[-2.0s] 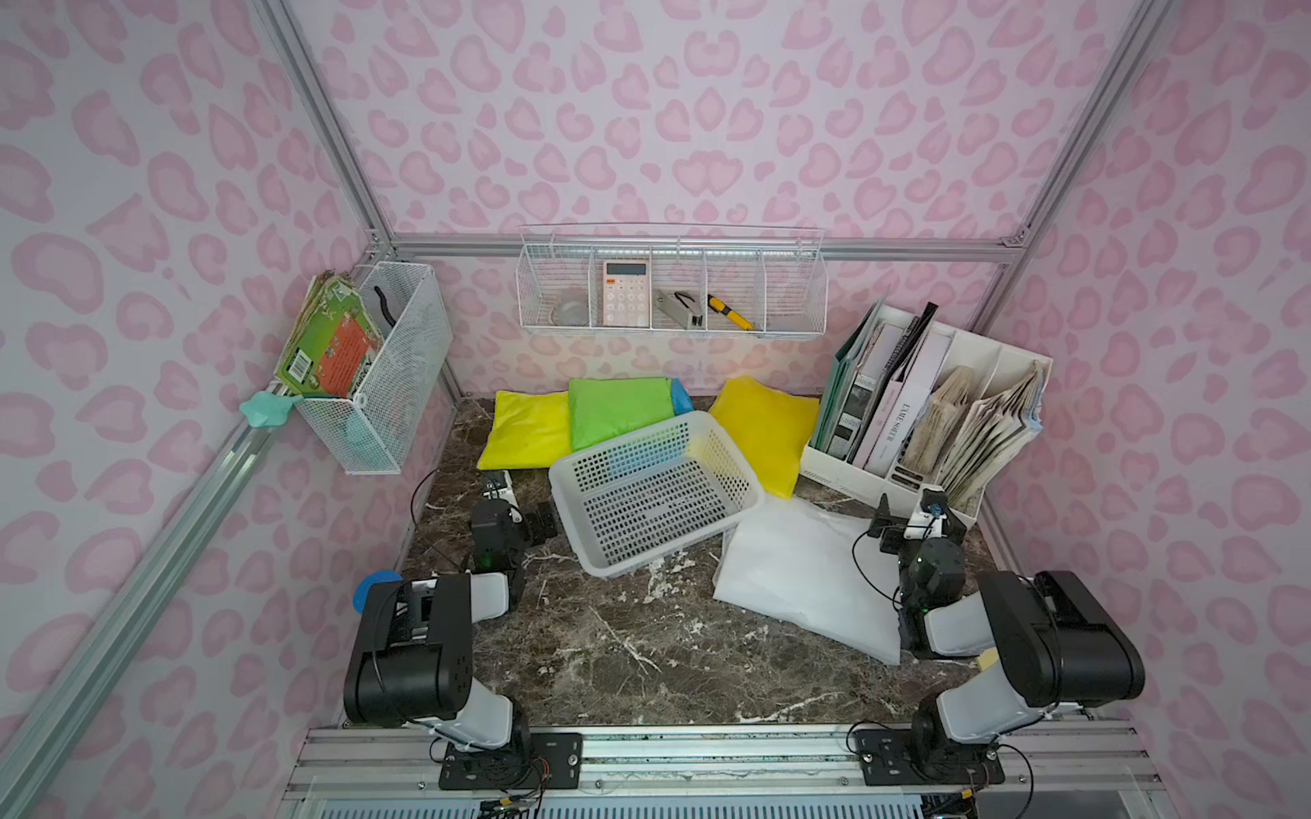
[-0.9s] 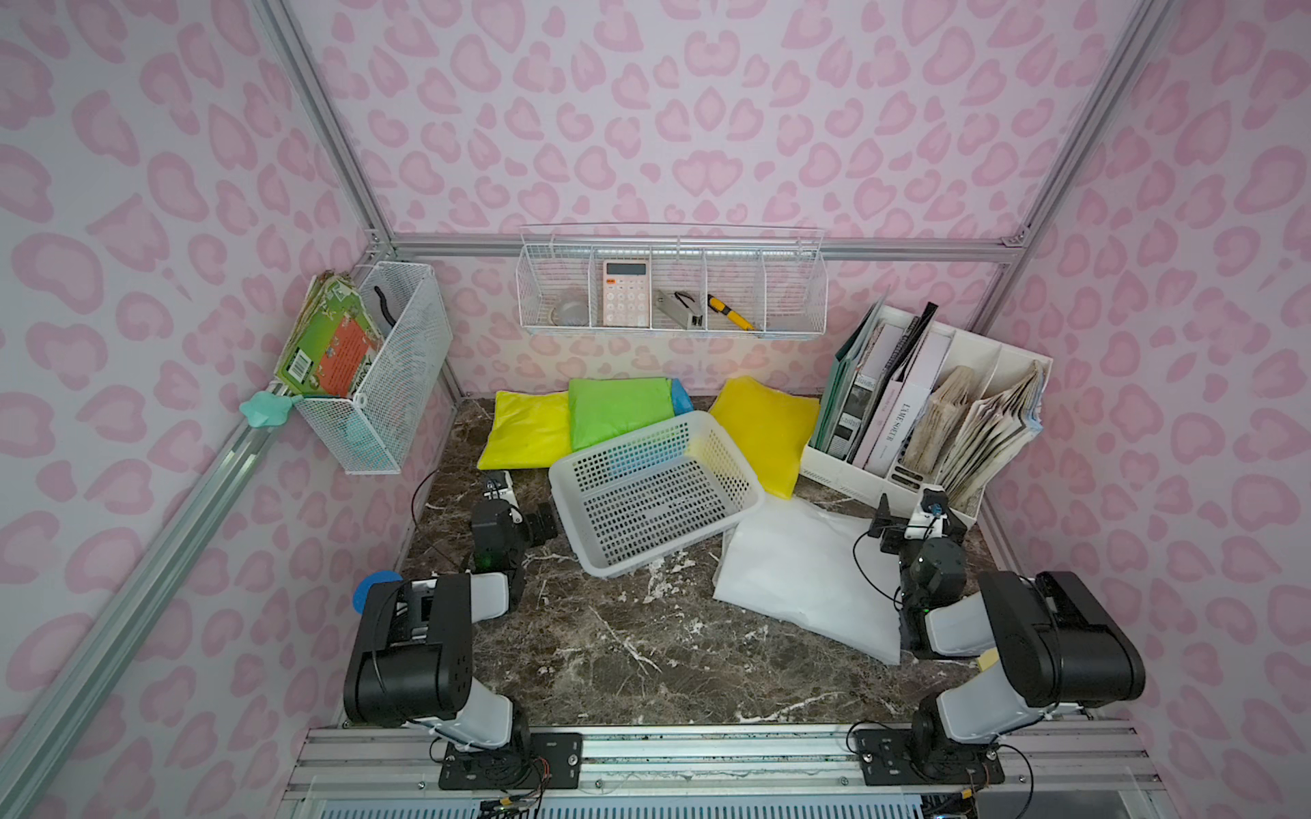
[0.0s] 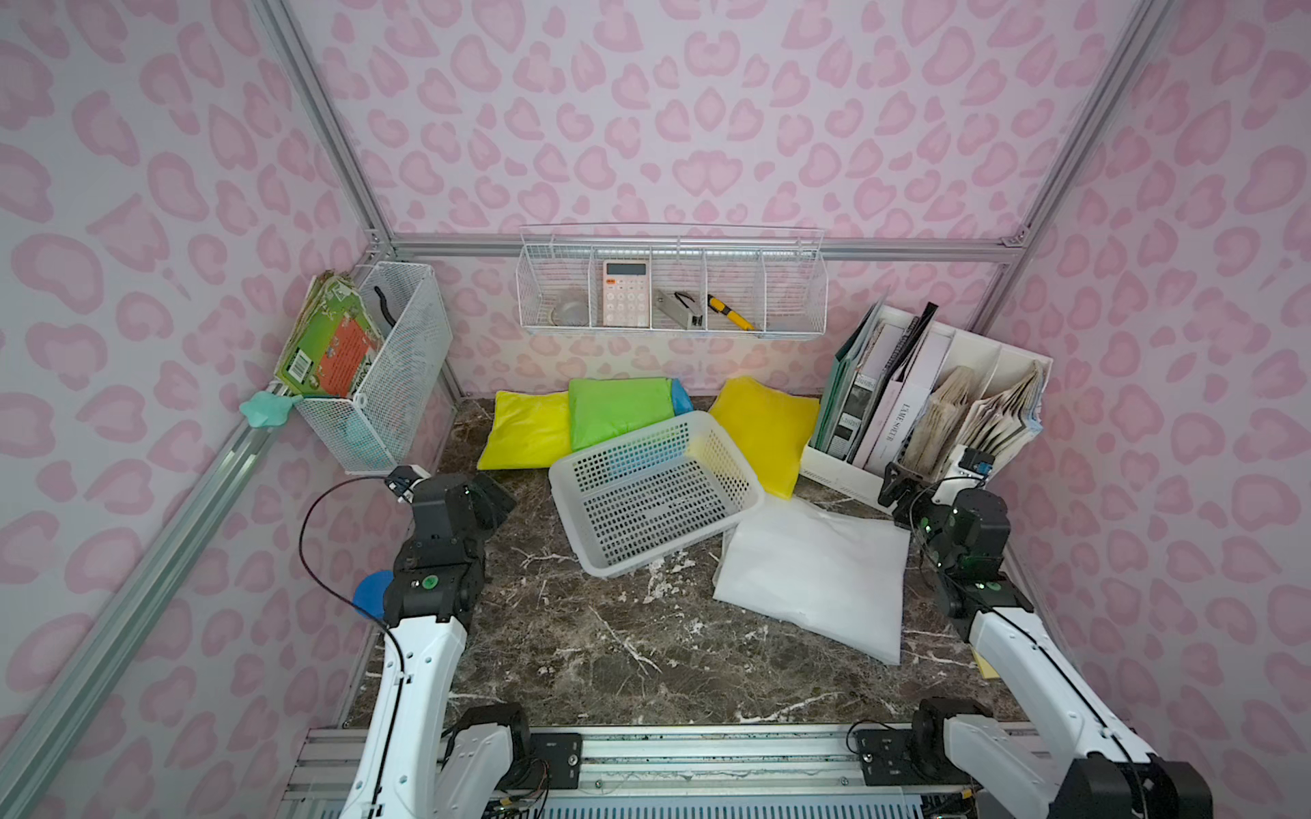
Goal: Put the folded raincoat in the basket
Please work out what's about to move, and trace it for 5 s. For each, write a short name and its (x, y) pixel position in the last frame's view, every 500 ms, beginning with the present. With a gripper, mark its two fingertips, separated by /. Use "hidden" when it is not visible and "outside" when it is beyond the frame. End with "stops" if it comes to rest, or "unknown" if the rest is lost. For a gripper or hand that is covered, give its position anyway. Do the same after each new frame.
white folded raincoat: (815, 573) (815, 573) (815, 573) (815, 573) (815, 573) (817, 568) (837, 566) stops
robot's left gripper: (454, 519)/(492, 480) (555, 574)/(583, 553) (584, 582)/(608, 563) (652, 579)/(682, 572) (678, 575)/(708, 573) (671, 576)/(704, 575) (671, 579)/(704, 580) (731, 616)/(762, 625) (640, 588)/(670, 591) (674, 607)/(708, 609) (726, 597)/(760, 596)
robot's right gripper: (890, 465)/(935, 482) (854, 508)/(890, 519) (888, 544)/(919, 569) (881, 567)/(903, 594) (881, 573)/(890, 585) (884, 576)/(886, 577) (911, 558)/(914, 559) (921, 575)/(924, 575) (914, 570)/(917, 571) (910, 569)/(912, 569) (918, 561)/(920, 561)

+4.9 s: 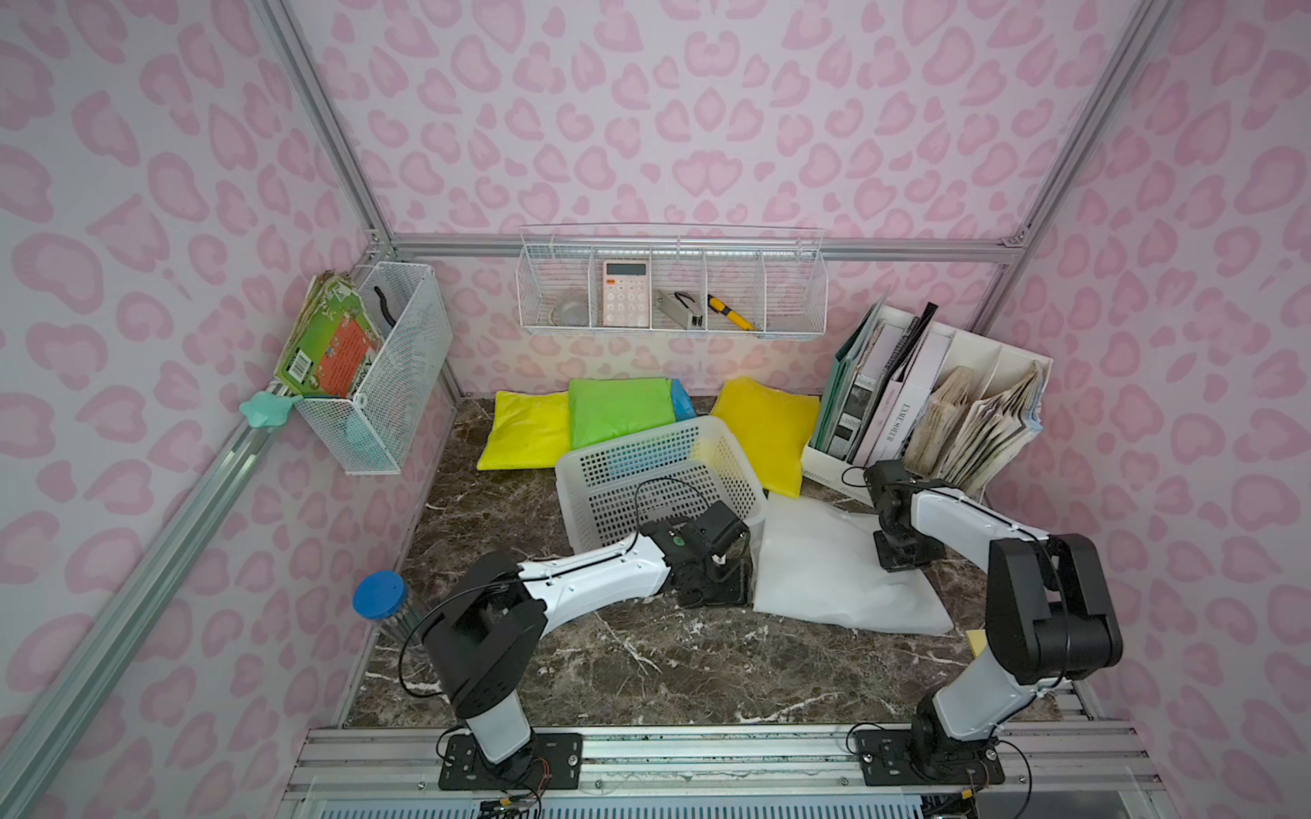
white folded raincoat: (844, 565) (850, 565) (850, 565) (865, 567) (897, 563) (910, 533) (815, 479) (706, 464) (686, 503) (681, 530) (678, 550)
white plastic basket: (662, 493) (660, 487) (668, 481) (678, 485) (681, 485) (682, 485) (682, 485) (684, 487) (686, 499) (686, 545) (687, 575)
robot's left gripper: (717, 599)/(752, 598) (750, 580)/(781, 577) (764, 585)/(779, 583) (779, 585)/(781, 585) (815, 595)/(817, 595) (843, 581)/(844, 582) (703, 511)/(706, 511) (609, 493)/(611, 492) (604, 544)/(606, 543) (612, 622)/(614, 622) (598, 598)/(600, 598)
robot's right gripper: (915, 563)/(918, 563) (919, 560)/(922, 560) (916, 559)/(919, 559) (918, 552)/(921, 551) (945, 527)/(948, 527) (982, 477)/(986, 478) (874, 463)/(877, 463) (763, 431)/(765, 431) (752, 479)/(754, 480) (764, 542)/(766, 542) (742, 509)/(744, 509)

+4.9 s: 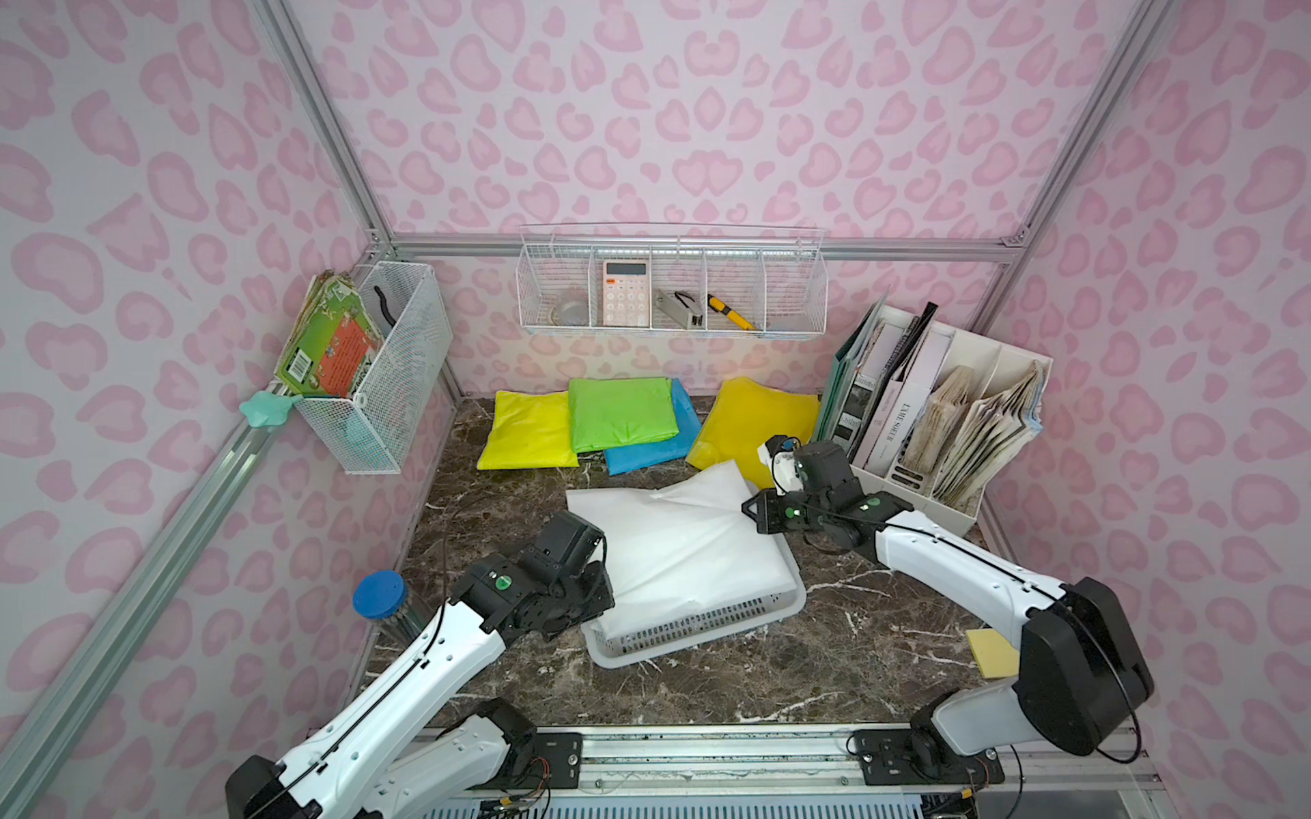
white folded raincoat: (676, 547) (686, 565) (689, 568) stops
robot's left gripper: (600, 599)/(602, 598) (608, 615)/(609, 615) (611, 628)/(612, 627) (588, 615)/(616, 606) (604, 555)/(605, 555) (607, 573)/(607, 573) (609, 576)/(610, 576) (631, 550)/(631, 550) (617, 550)/(618, 550) (623, 550)/(624, 550) (633, 608)/(634, 608)
robot's right gripper: (745, 507)/(747, 507) (751, 529)/(753, 529) (748, 532)/(749, 532) (747, 514)/(762, 511) (733, 501)/(738, 500) (706, 512)/(707, 512) (744, 494)/(745, 494) (691, 511)/(692, 510) (693, 530)/(694, 530) (683, 521)/(684, 520) (694, 542)/(694, 542)

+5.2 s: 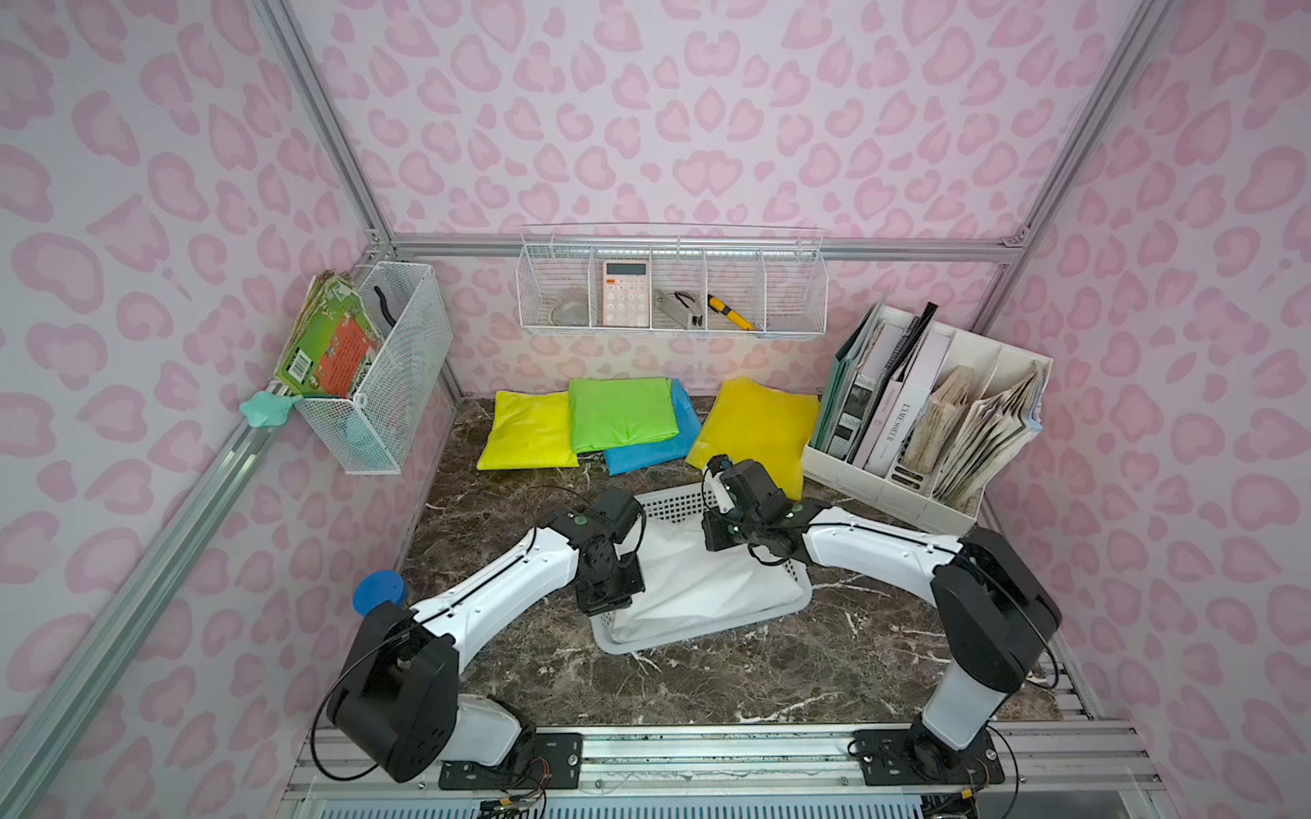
white folded raincoat: (696, 571) (696, 570) (695, 568) (697, 573) (704, 587) (710, 600) (716, 610) stops
white plastic basket: (694, 565) (694, 564) (693, 563) (696, 569) (704, 582) (712, 594) (716, 605) stops
large yellow folded raincoat: (754, 436) (754, 436) (754, 436) (754, 436) (754, 436) (754, 436) (754, 436) (754, 436) (753, 439) (739, 457) (725, 467)
robot's left gripper: (628, 604)/(629, 604) (654, 614)/(655, 614) (639, 620)/(640, 619) (633, 631)/(634, 631) (605, 607)/(628, 600) (575, 589)/(599, 578) (590, 563)/(614, 552) (590, 552)/(617, 538) stops
robot's right gripper: (702, 525)/(703, 525) (721, 586)/(722, 586) (732, 559)/(735, 558) (770, 582)/(770, 582) (754, 584)/(759, 582) (725, 646)/(726, 646) (724, 553)/(733, 551) (730, 447)/(748, 449) (734, 456)/(752, 455) (707, 501)/(721, 498) (718, 467)/(735, 464)

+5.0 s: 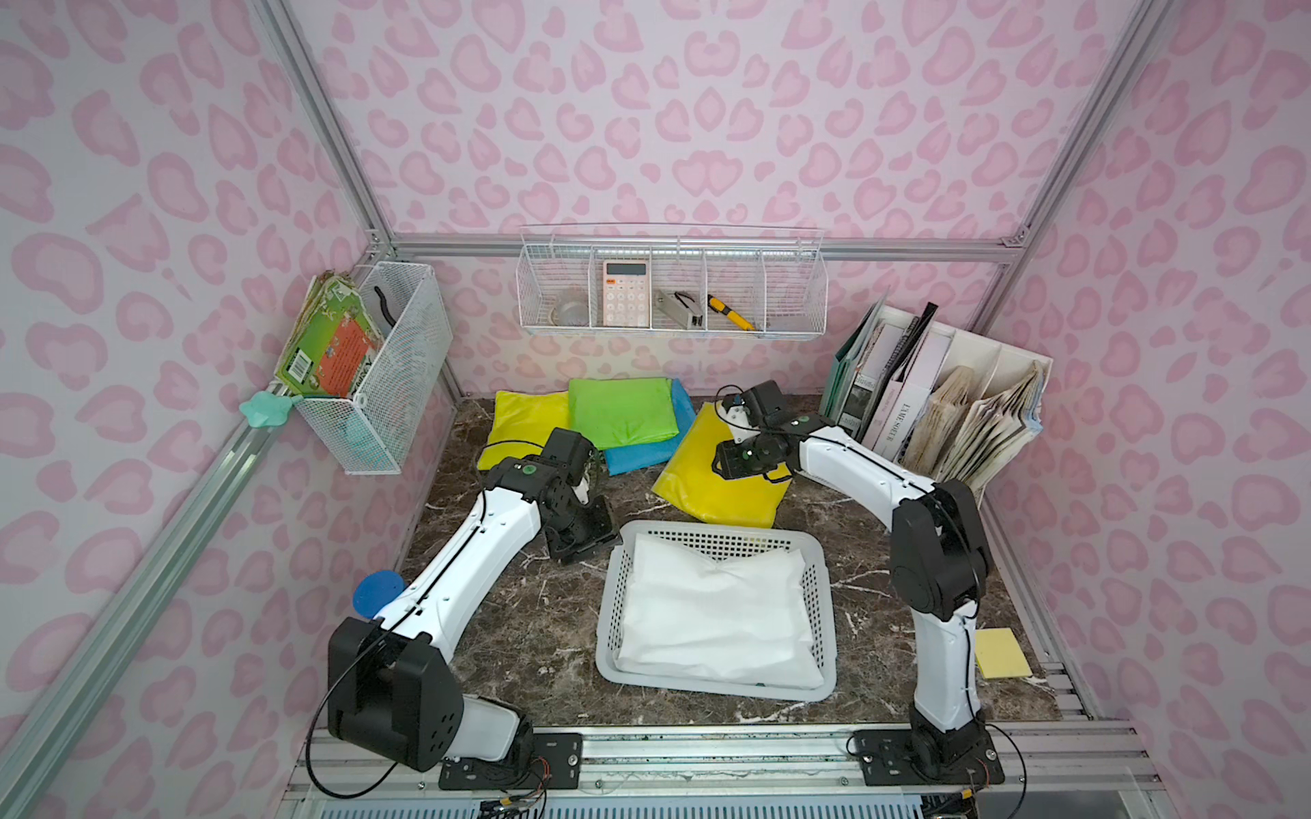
white folded raincoat: (717, 612) (717, 612) (717, 612) (717, 612) (772, 602) (827, 592) (838, 590) (838, 590) (838, 590) (838, 590) (834, 604)
white plastic basket: (717, 608) (717, 608) (717, 608) (717, 608) (774, 598) (831, 588) (842, 586) (842, 586) (842, 586) (842, 586) (840, 600)
large yellow folded raincoat: (725, 467) (725, 467) (725, 467) (727, 465) (729, 465) (731, 465) (731, 465) (731, 465) (733, 467) (731, 473) (696, 508)
green folded raincoat: (623, 414) (623, 414) (623, 414) (623, 414) (623, 414) (623, 414) (623, 414) (623, 414) (623, 414) (623, 414) (590, 422)
robot's left gripper: (594, 554)/(621, 541) (612, 515)/(638, 502) (621, 503)/(643, 492) (589, 562)/(614, 548) (595, 612)/(621, 596) (632, 523)/(655, 510) (652, 467)/(672, 457) (665, 484)/(680, 475) (674, 493)/(683, 486) (680, 512)/(681, 511) (651, 562)/(651, 562)
robot's right gripper: (713, 467)/(730, 464) (735, 487)/(754, 486) (749, 495)/(769, 493) (759, 580)/(774, 575) (879, 560)/(900, 564) (813, 499)/(835, 500) (779, 532)/(800, 531) (780, 534)/(802, 532) (780, 546)/(802, 543) (779, 545)/(801, 543) (771, 536)/(793, 534)

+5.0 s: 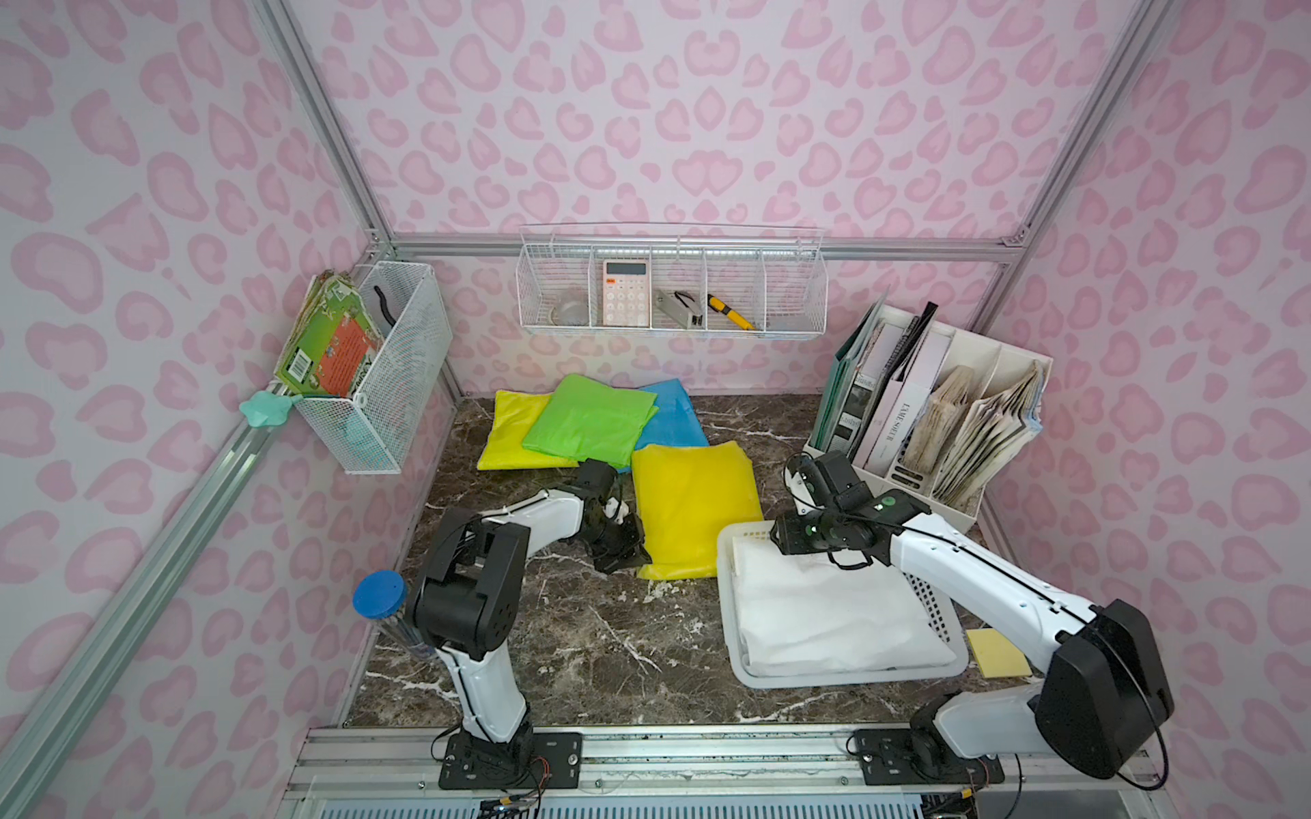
white folded raincoat: (834, 604) (834, 616) (844, 620) (922, 614) stops
white plastic basket: (840, 600) (838, 612) (848, 614) (928, 608) stops
large yellow folded raincoat: (696, 508) (666, 541) (655, 563) (660, 567) (656, 567) (655, 567) (645, 561) (649, 545) (668, 545) stops
robot's left gripper: (651, 562)/(651, 562) (658, 608)/(659, 607) (669, 631)/(676, 628) (648, 587)/(671, 579) (618, 538)/(637, 528) (616, 553)/(633, 544) (610, 546)/(628, 537) (597, 547)/(615, 537) (592, 571)/(614, 559) (595, 573)/(617, 560) (584, 543)/(603, 532)
robot's right gripper: (771, 536)/(793, 534) (707, 547)/(727, 542) (690, 576)/(709, 571) (745, 559)/(768, 556) (703, 595)/(730, 594) (710, 602)/(736, 606) (700, 586)/(715, 592) (719, 549)/(722, 549) (733, 538)/(746, 534) stops

